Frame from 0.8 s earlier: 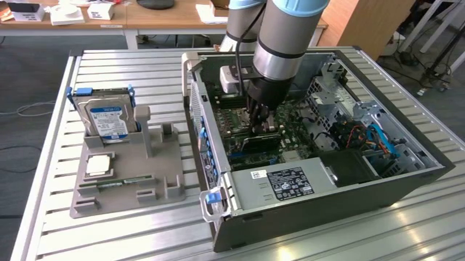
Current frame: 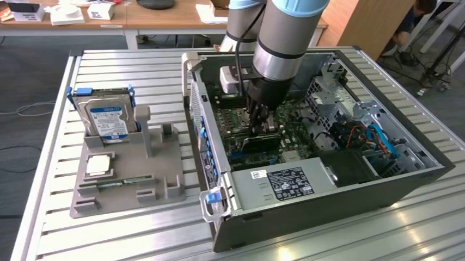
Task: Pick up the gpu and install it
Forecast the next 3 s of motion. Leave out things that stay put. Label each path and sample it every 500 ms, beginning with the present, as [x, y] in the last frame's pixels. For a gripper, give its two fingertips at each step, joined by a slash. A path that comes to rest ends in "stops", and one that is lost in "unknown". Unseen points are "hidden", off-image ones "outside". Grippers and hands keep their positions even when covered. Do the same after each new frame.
black robot gripper: [254, 136]/[252, 133] [254, 136]/[252, 133] [254, 136]/[252, 133] [254, 135]/[252, 132] [254, 130]/[252, 126] [254, 127]/[253, 123] [255, 125]/[254, 121]

